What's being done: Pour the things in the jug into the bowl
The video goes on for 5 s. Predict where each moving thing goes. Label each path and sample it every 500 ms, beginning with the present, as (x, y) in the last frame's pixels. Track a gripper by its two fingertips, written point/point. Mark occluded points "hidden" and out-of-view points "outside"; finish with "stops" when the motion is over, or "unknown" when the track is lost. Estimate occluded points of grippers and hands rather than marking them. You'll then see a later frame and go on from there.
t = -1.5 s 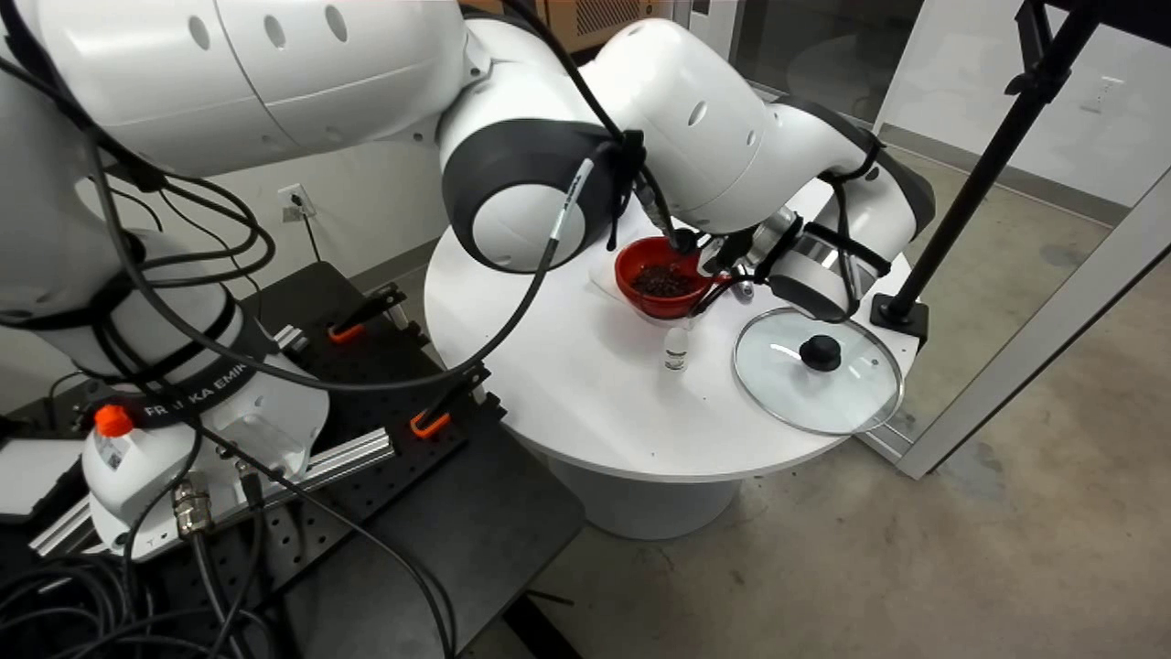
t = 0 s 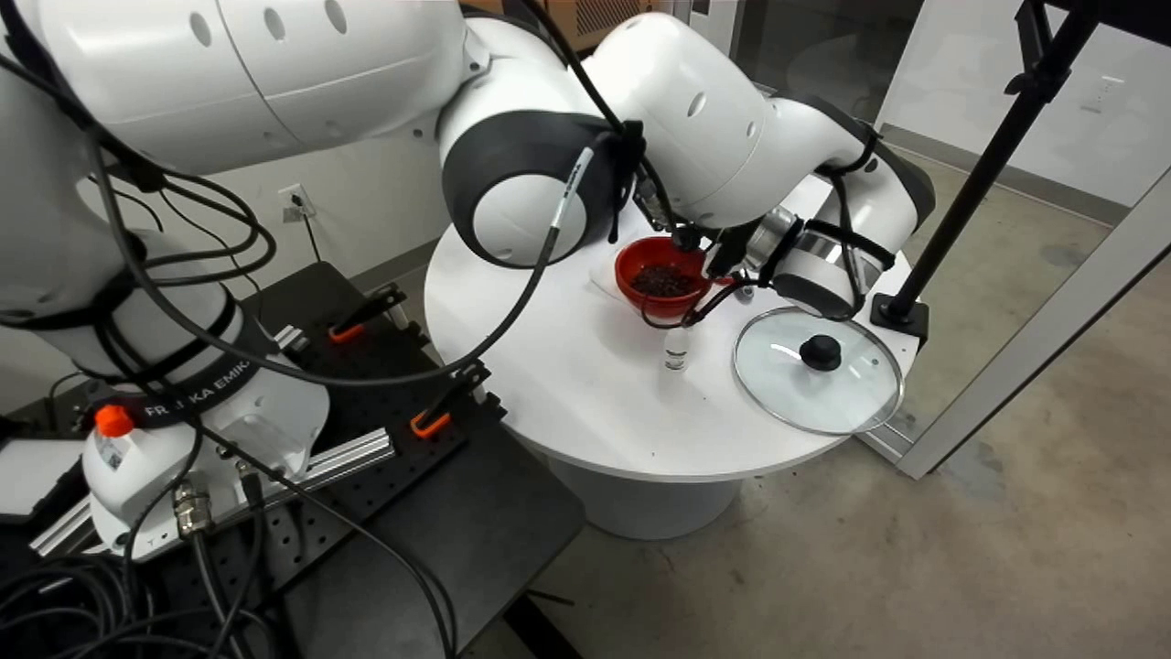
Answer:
clear plastic jug: hidden hidden hidden (619, 193) (622, 199) (625, 210) (628, 221) (634, 245) (642, 273) hidden (653, 254)
gripper: (612, 162)/(621, 145) (608, 177)/(617, 160) (607, 196)/(613, 179) (610, 227)/(610, 211) (622, 228)/(616, 214) (641, 230)/(630, 220) (622, 244)/(610, 235) (646, 278)/(633, 271) (651, 307)/(637, 304) (645, 293)/(630, 290) (662, 258)/(646, 254)

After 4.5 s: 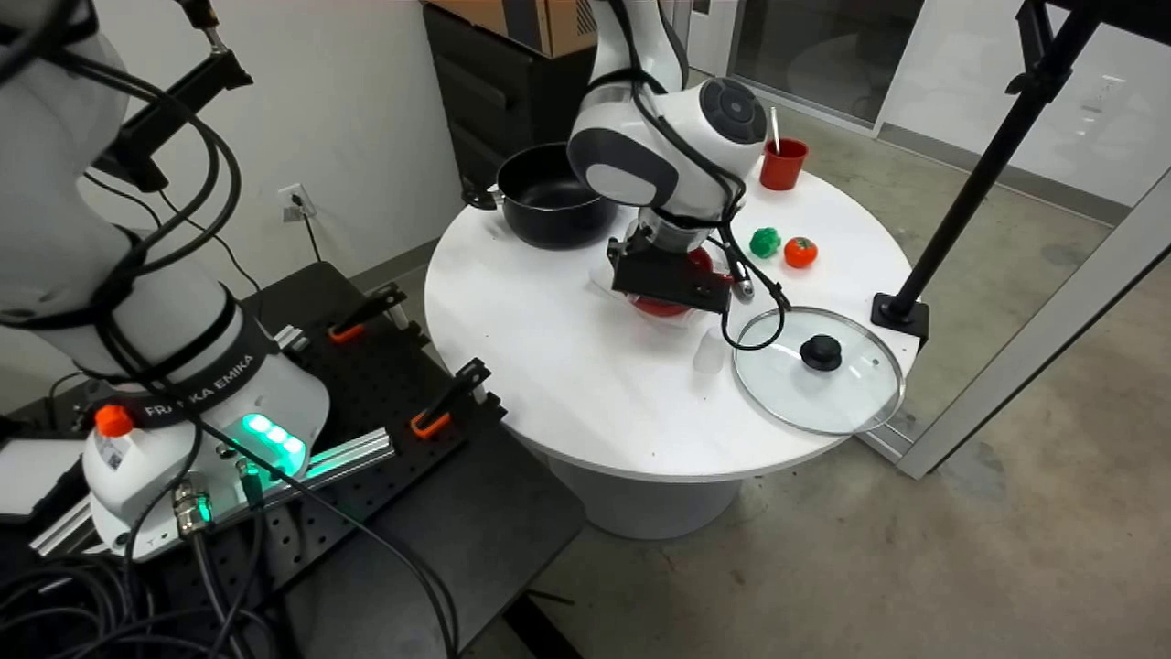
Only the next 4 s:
clear plastic jug: hidden (652, 257) (640, 289) hidden hidden hidden hidden hidden (668, 346)
gripper: (645, 292)/(630, 288) (662, 258)/(646, 254) (648, 307)/(632, 302) (657, 351)/(640, 345) (675, 398)/(659, 391) (692, 418)/(658, 402) (705, 421)/(652, 397) (707, 407)/(653, 384) (693, 370)/(636, 347)

